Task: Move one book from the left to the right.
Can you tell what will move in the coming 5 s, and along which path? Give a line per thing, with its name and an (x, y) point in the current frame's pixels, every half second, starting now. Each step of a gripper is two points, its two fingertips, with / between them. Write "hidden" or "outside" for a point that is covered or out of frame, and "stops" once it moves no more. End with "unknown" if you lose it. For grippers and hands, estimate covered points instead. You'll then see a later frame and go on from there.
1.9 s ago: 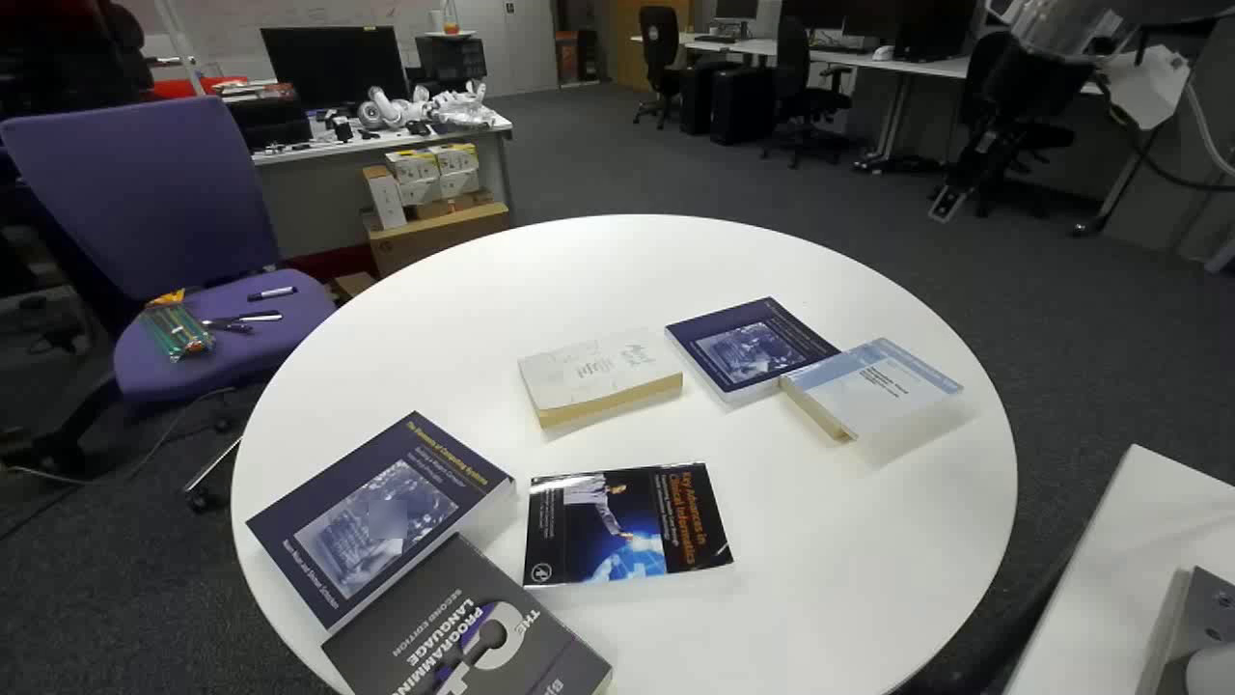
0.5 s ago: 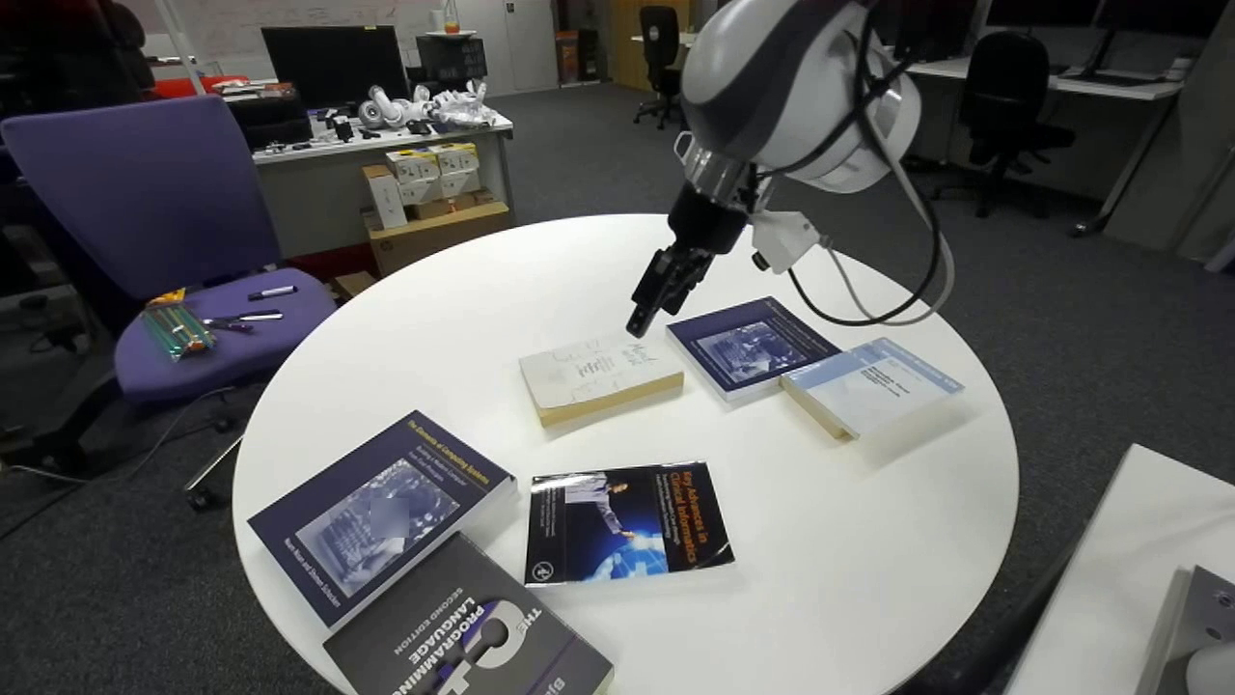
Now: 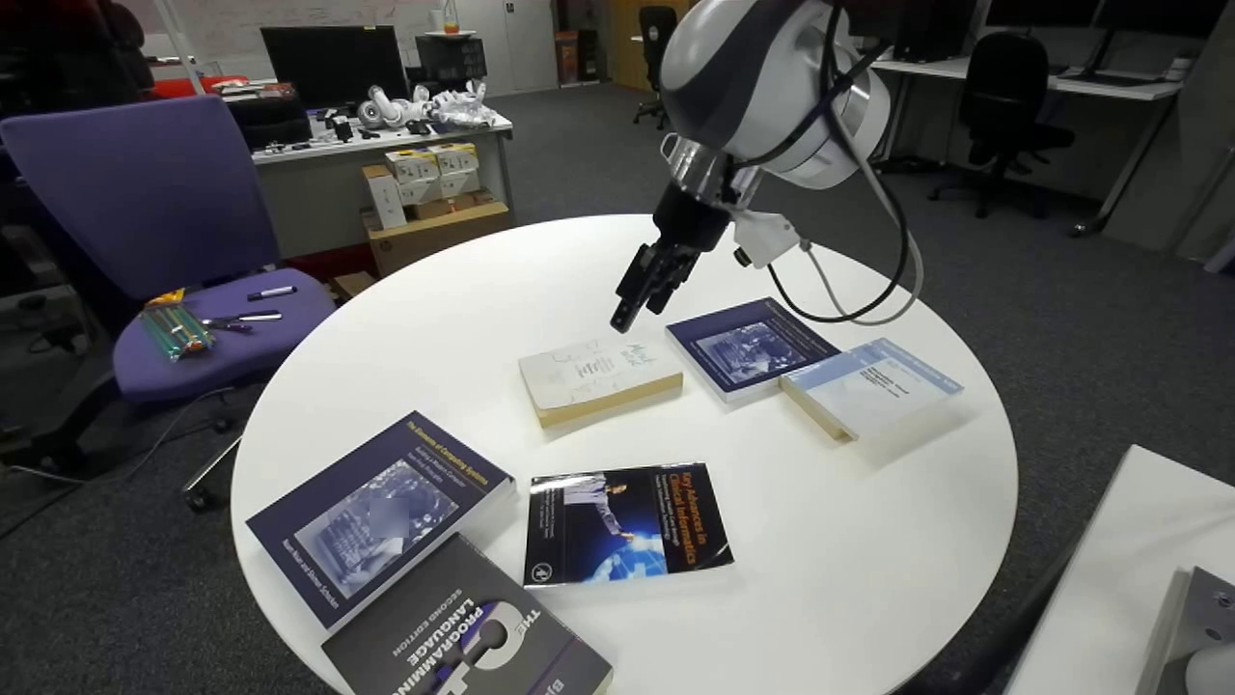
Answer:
gripper: (652, 311)/(620, 329) (647, 331)/(612, 351) (607, 448)/(549, 460) (558, 472)/(494, 464) (515, 450)/(452, 428) (514, 453)/(450, 431) (517, 465)/(453, 444) (520, 510)/(456, 492) (512, 510)/(448, 491) (505, 499)/(444, 481) (483, 495)/(453, 486)

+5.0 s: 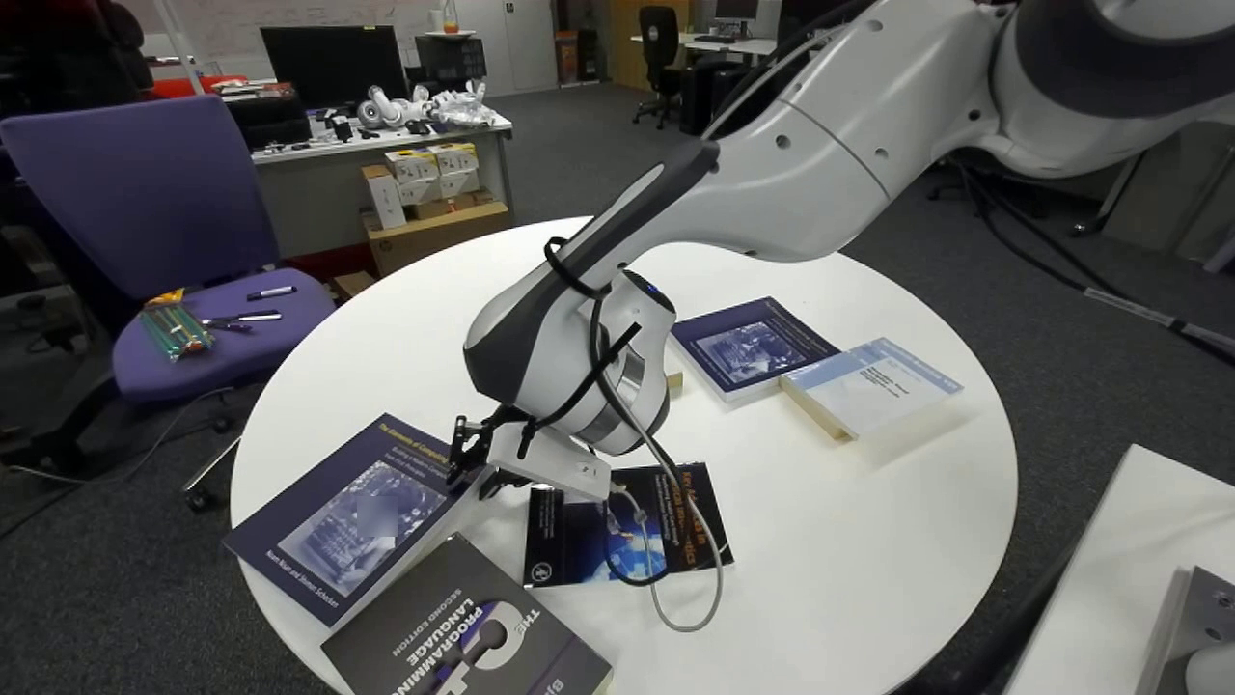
dark blue paperback book: (355, 512) (341, 516) (332, 519) (351, 499) (376, 478) (421, 450) (492, 411) (555, 379) (612, 339) (668, 296) (723, 267)
gripper: (483, 495)/(453, 486) (465, 487)/(450, 482) (447, 482)/(433, 478) (436, 451)/(421, 446) (447, 405)/(432, 400) (481, 387)/(466, 382) (556, 343)/(543, 336) (611, 309)/(599, 302) (648, 271)/(636, 264) (710, 225)/(699, 216) (771, 202)/(761, 193)

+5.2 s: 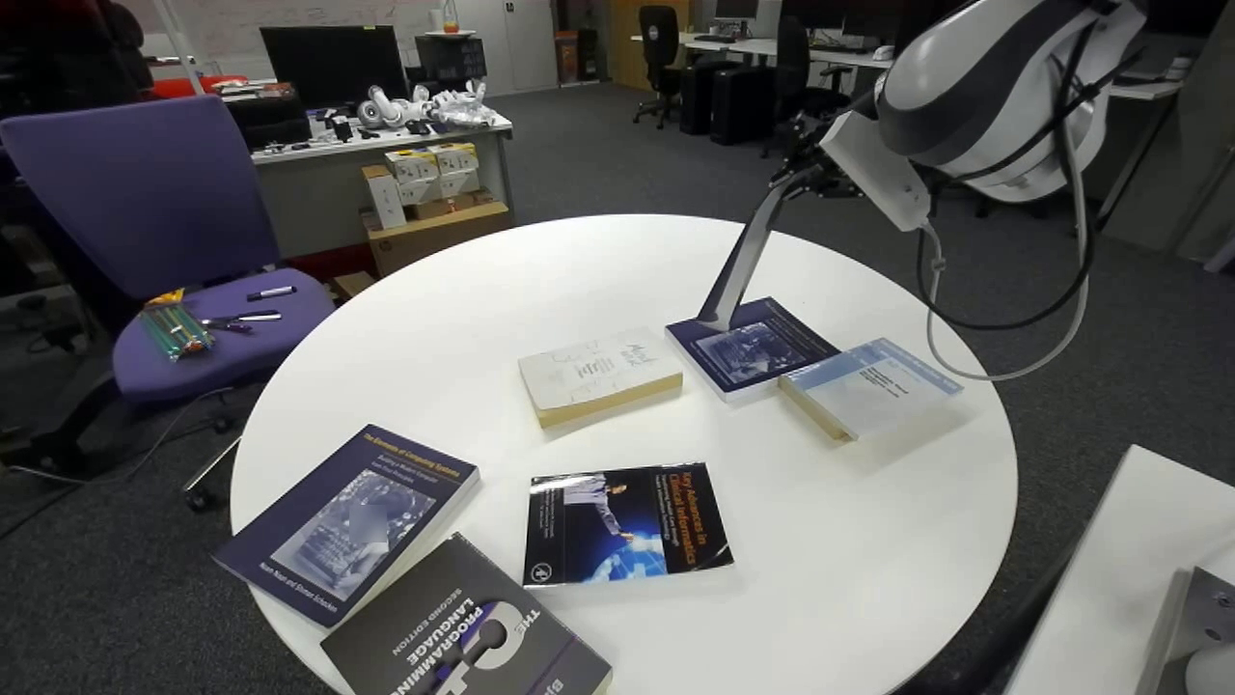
dark blue paperback book: (743, 257) (730, 236) (728, 256) (732, 295) (731, 330) (722, 347) (710, 350) stops
white book with yellowed pages: (600, 378) (600, 378) (600, 378) (600, 378) (590, 379) (578, 381) (568, 383) stops
gripper: (782, 193)/(772, 184) (767, 165)/(759, 154) (778, 169)/(772, 157) (793, 223)/(788, 211) (801, 291)/(796, 280) (806, 357)/(801, 348) (763, 377)/(752, 346) (705, 431)/(682, 389) (655, 431)/(613, 395) (587, 490)/(518, 468) (649, 432)/(581, 418)

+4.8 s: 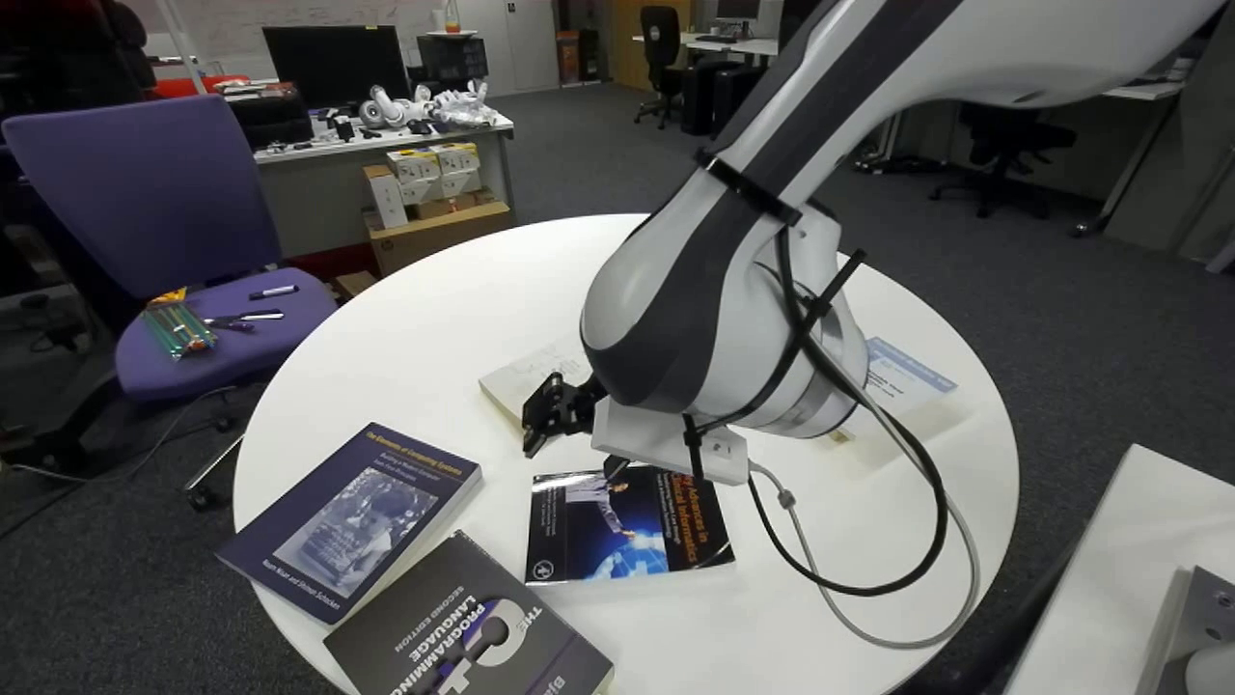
gripper: (603, 469)/(531, 451) (725, 411)/(663, 403) (730, 416)/(669, 411) (727, 410)/(671, 419) (664, 378)/(608, 385) (675, 353)/(635, 377) (658, 350)/(636, 383) (647, 366)/(634, 400) (648, 374)/(636, 410) (664, 377)/(656, 412) (677, 360)/(668, 393)

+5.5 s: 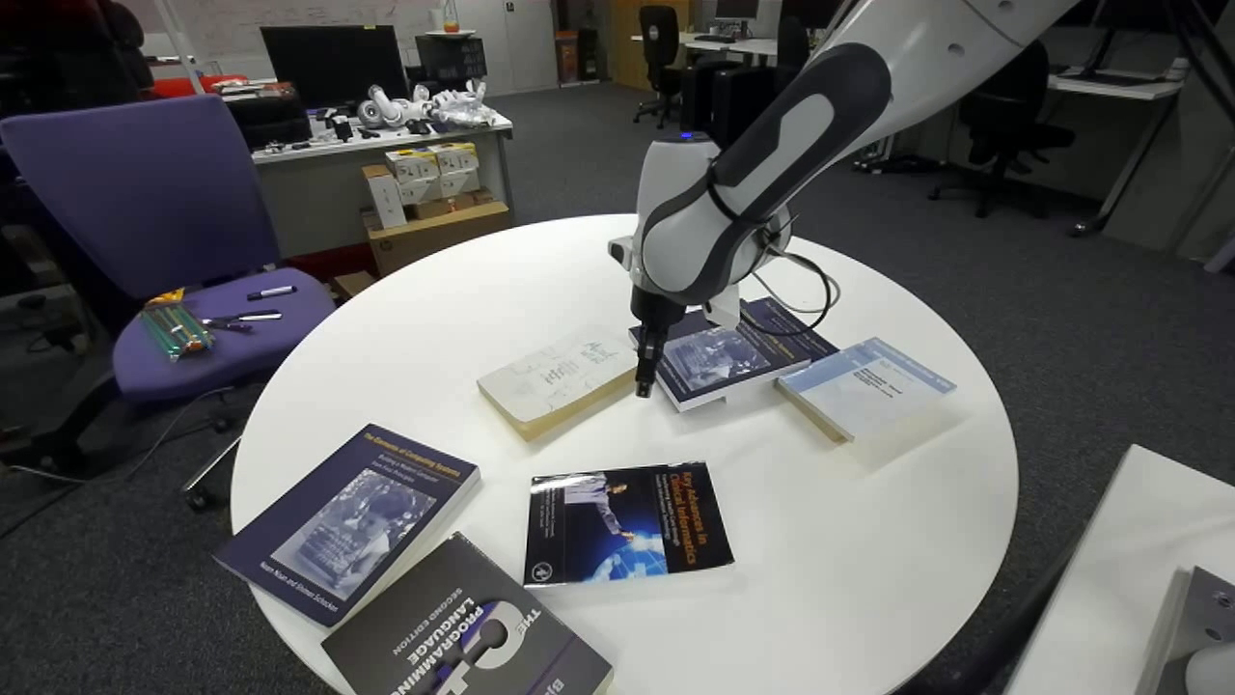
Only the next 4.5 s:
dark blue paperback book: (704, 351) (705, 351) (716, 349) (727, 345) (738, 340) (742, 340) (747, 337) stops
gripper: (651, 358)/(645, 394) (639, 392)/(640, 429) (659, 382)/(661, 417) (667, 367)/(670, 401) (677, 364)/(678, 398) (685, 370)/(687, 404) (692, 380)/(695, 413) (702, 381)/(705, 414) (706, 381)/(709, 415) (654, 368)/(660, 405)

